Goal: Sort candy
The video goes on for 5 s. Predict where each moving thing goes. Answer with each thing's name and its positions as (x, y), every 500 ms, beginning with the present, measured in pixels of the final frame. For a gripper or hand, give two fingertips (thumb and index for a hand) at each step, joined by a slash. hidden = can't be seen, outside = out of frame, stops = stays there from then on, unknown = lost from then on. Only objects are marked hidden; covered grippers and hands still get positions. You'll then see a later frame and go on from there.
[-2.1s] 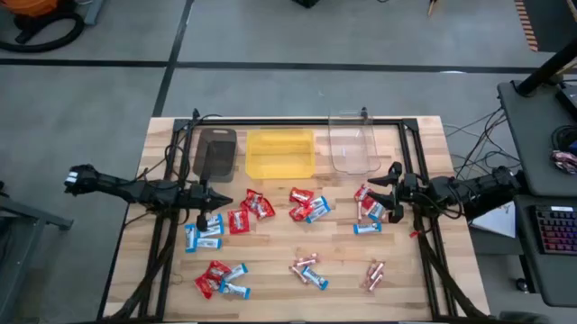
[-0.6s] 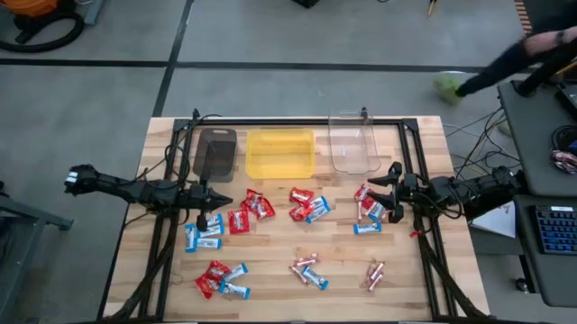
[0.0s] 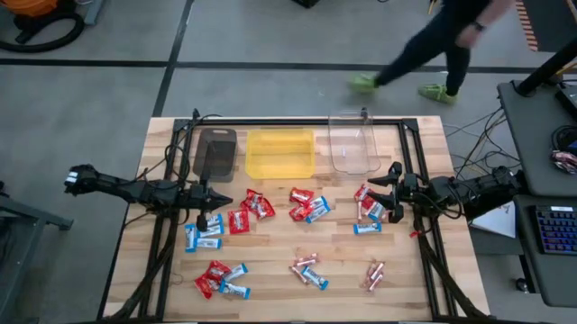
human hand on the right: (458, 39)/(461, 47) (318, 11)/(324, 18) (252, 8)/(259, 13) (154, 6)/(159, 12) (87, 9)/(93, 20) (23, 20)/(28, 30) outside outside outside outside outside
robot's left gripper: (233, 201)/(233, 201) (233, 201)/(233, 201) (216, 182)/(216, 182) (214, 178)/(214, 178) (242, 196)/(242, 196) (236, 219)/(237, 224) (218, 227)/(219, 237) (212, 226)/(214, 234) (214, 230)/(215, 233) (218, 232)/(218, 232) (235, 227)/(235, 227)
robot's right gripper: (365, 195)/(365, 184) (365, 195)/(365, 184) (365, 195)/(365, 184) (367, 180)/(370, 171) (366, 177)/(371, 168) (362, 180)/(367, 171) (362, 181)/(367, 172) (361, 184)/(365, 175) stops

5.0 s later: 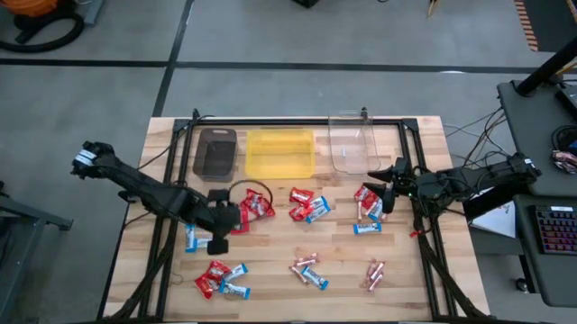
blue wrapped candy bar: hidden hidden hidden (214, 155) (266, 140) hidden (273, 155) stops
robot's left gripper: (237, 224)/(237, 224) (239, 161)/(239, 161) (222, 142)/(222, 142) (223, 148)/(223, 148) (270, 142)/(270, 142) (272, 144)/(272, 146) (269, 144)/(270, 151) (277, 174)/(278, 180) (270, 192)/(270, 197) (279, 200)/(279, 207) (298, 214)/(298, 225)
robot's right gripper: (361, 186)/(365, 177) (361, 186)/(365, 177) (361, 186)/(365, 177) (361, 186)/(365, 177) (361, 186)/(365, 177) (361, 186)/(365, 177) (360, 186)/(365, 178) (361, 185)/(365, 177) (351, 205)/(355, 198) (346, 216)/(348, 205) (345, 216)/(348, 205)

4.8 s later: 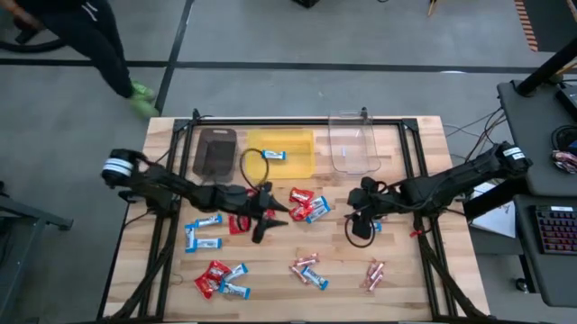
red candy packet: (300, 212) (300, 212) (300, 210) (300, 209) (299, 208) (298, 207) (297, 206) (298, 208) (276, 190) (240, 160) hidden
human hand on the left: (37, 22)/(39, 28) (92, 63)/(87, 69) outside outside (209, 39)/(204, 53) (178, 61)/(172, 71) outside outside outside outside outside
human hand on the right: outside outside outside outside (281, 9)/(290, 15) (261, 2)/(265, 5) outside outside outside outside outside
robot's left gripper: (291, 213)/(289, 224) (302, 216)/(303, 225) (301, 213)/(302, 220) (296, 210)/(298, 217) (297, 210)/(298, 217) (294, 208)/(295, 214) (293, 211)/(293, 212) (296, 214)/(296, 214) (286, 204)/(286, 204) (228, 155)/(228, 155) (213, 145)/(214, 146)

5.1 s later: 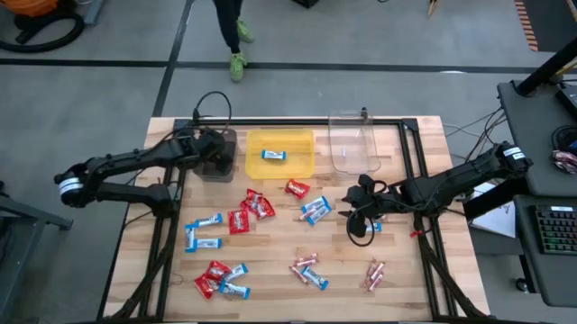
robot's left gripper: (213, 146)/(214, 147) (232, 153)/(235, 156) (250, 168)/(252, 172) (252, 165)/(254, 170) (252, 160)/(254, 165) (251, 160)/(254, 165) (252, 160)/(254, 165) (252, 160)/(255, 165) (254, 189)/(256, 194) (247, 206)/(249, 210) (245, 206)/(247, 210)
robot's right gripper: (339, 212)/(342, 201) (340, 213)/(345, 203) (375, 222)/(385, 217) (388, 220)/(398, 215) (385, 217)/(396, 215) (380, 220)/(387, 211) (390, 219)/(391, 208) (387, 217)/(387, 215) (384, 211)/(384, 209) (346, 166)/(347, 165) (350, 133)/(352, 129)

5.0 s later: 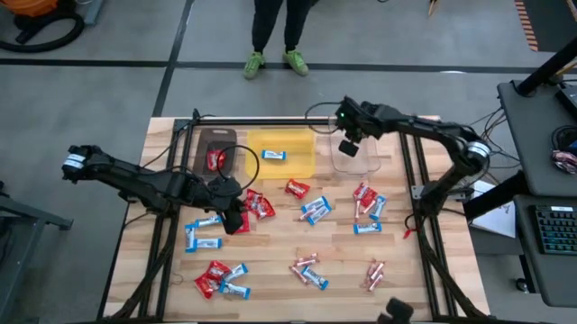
red candy packet: (238, 221) (238, 221) (238, 221) (238, 221) hidden hidden (240, 213) (230, 184) (223, 160) (222, 159) hidden
robot's left gripper: (245, 206)/(247, 210) (244, 208)/(246, 212) (234, 219)/(237, 227) (237, 221)/(238, 231) (237, 217)/(239, 226) (237, 224)/(237, 225) (239, 225)/(239, 225) (222, 183)/(222, 183) (217, 150)/(217, 150) (228, 163)/(228, 163) (223, 212)/(223, 212)
robot's right gripper: (350, 133)/(352, 129) (348, 134)/(351, 128) (339, 158)/(341, 152) (338, 183)/(340, 176) (338, 184)/(340, 177) (338, 189)/(339, 182) (338, 191)/(339, 184) (338, 191)/(339, 184) (337, 191)/(338, 184) (338, 192)/(339, 185) (341, 200)/(342, 193)

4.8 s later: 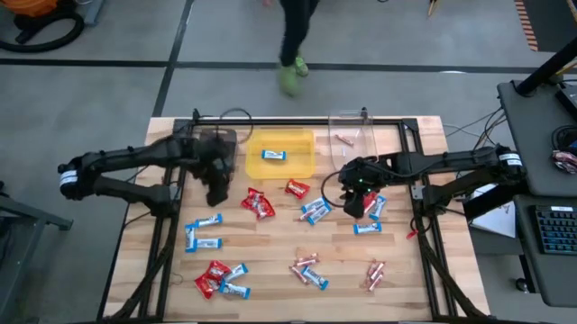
blue wrapped candy bar: (208, 221) hidden hidden hidden hidden (276, 192) (276, 166) (277, 147) hidden hidden hidden
human hand on the left: (271, 2)/(268, 7) (313, 13)/(307, 17) outside outside outside outside outside outside outside outside outside
robot's left gripper: (227, 191)/(227, 191) (212, 224)/(213, 229) (210, 218)/(212, 227) (212, 220)/(212, 223) (243, 224)/(243, 224) (279, 201)/(279, 201) (279, 156)/(279, 156) (274, 148)/(274, 148) (269, 150)/(270, 153) (268, 152)/(270, 158) (284, 166)/(285, 172)
robot's right gripper: (341, 198)/(342, 191) (340, 201)/(342, 194) (340, 201)/(341, 195) (340, 202)/(341, 195) (332, 213)/(332, 206) (314, 216)/(313, 208) (315, 213)/(315, 205) (316, 212)/(316, 205) (318, 212)/(319, 205) (318, 212)/(319, 206) (323, 225)/(324, 220)

